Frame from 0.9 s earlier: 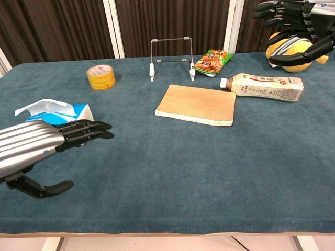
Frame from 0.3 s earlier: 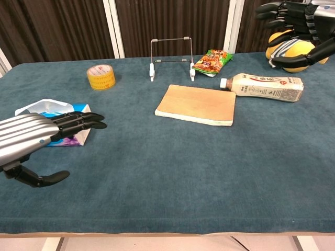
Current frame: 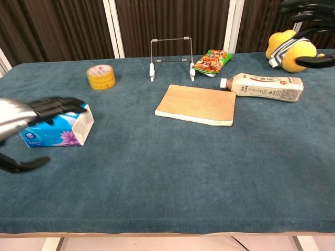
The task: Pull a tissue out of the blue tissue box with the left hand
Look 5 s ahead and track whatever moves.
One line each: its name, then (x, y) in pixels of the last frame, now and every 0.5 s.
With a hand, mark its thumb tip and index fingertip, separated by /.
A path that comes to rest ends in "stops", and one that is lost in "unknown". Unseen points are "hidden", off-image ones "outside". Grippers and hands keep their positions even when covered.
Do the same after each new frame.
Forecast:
white tissue: (47, 108) (47, 108) (47, 108) (47, 108) (47, 108) (47, 107) (49, 101) (36, 80) (8, 92) (14, 136) (14, 138)
blue tissue box: (56, 126) (56, 126) (56, 126) (56, 126) (56, 126) (56, 126) (59, 129) (62, 131) stops
left robot hand: (49, 159)/(86, 110) (9, 116)/(40, 70) (24, 122)/(38, 94) (49, 119)/(59, 97) (53, 113)/(58, 99) (52, 106)/(55, 100) (49, 88)/(50, 83) (23, 41)/(25, 32) outside outside (1, 126)/(9, 69)

